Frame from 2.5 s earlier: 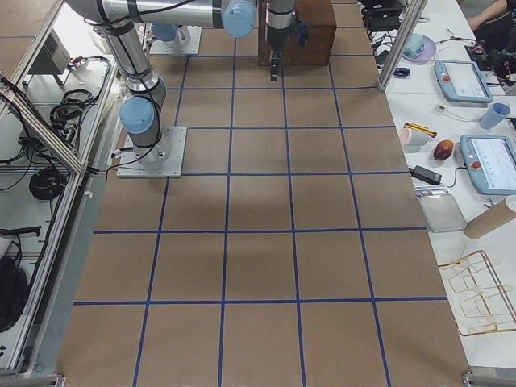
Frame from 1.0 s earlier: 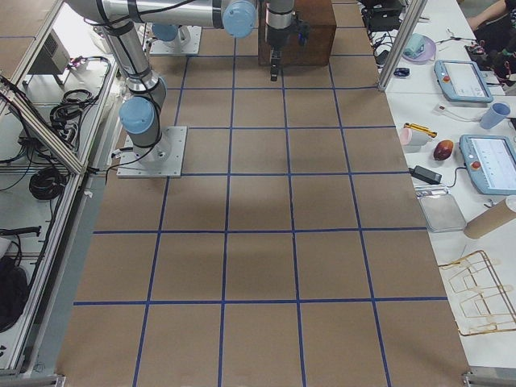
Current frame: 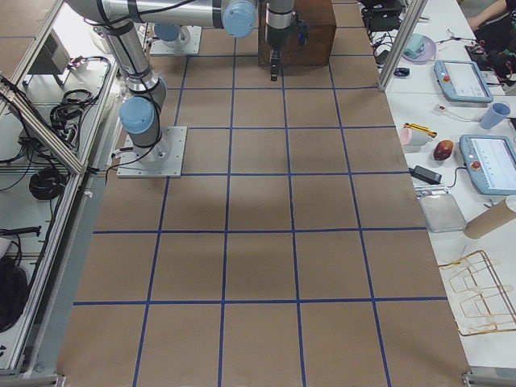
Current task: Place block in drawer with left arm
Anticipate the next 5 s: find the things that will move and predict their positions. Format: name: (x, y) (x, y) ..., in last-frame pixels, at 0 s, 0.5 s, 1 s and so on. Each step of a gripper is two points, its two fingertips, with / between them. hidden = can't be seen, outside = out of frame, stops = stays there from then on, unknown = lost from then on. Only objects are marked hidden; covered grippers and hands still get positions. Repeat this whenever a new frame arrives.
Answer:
robot's left gripper: outside outside outside outside outside outside outside/(287, 2) (284, 3)/(286, 4) (283, 6)/(285, 7) stops

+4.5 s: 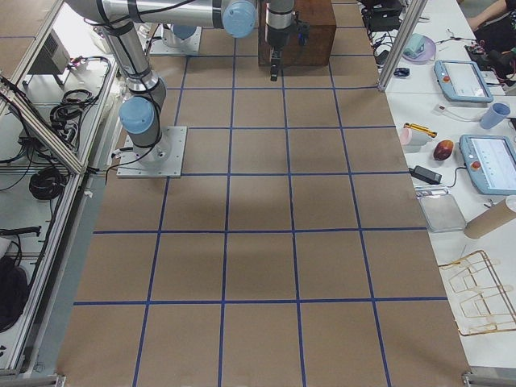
robot's left gripper: (284, 8)/(286, 9) (285, 7)/(287, 9) (285, 6)/(287, 8) (284, 4)/(286, 6) (283, 2)/(285, 4) (283, 1)/(285, 4) (283, 0)/(284, 3) outside/(284, 1) outside/(283, 0) stops

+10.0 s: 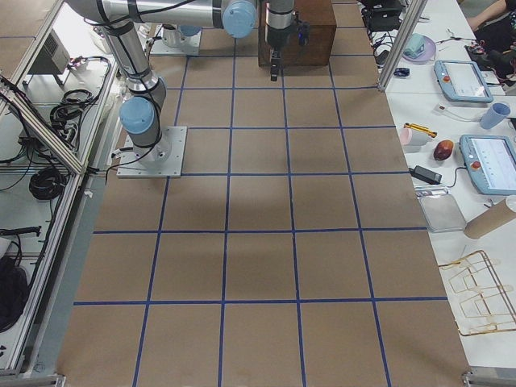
robot's left gripper: outside outside outside/(280, 1) outside/(279, 2) outside outside outside outside outside outside outside/(283, 1)

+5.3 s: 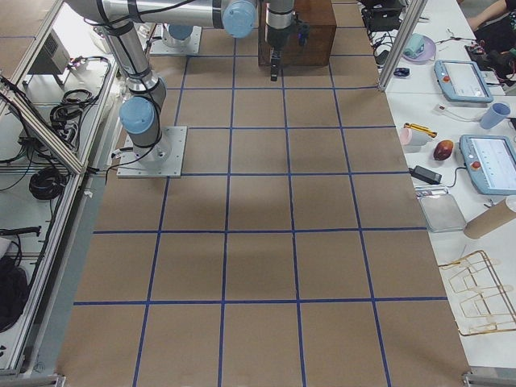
robot's left gripper: outside/(283, 2) outside/(284, 0) outside outside outside outside outside outside outside stops

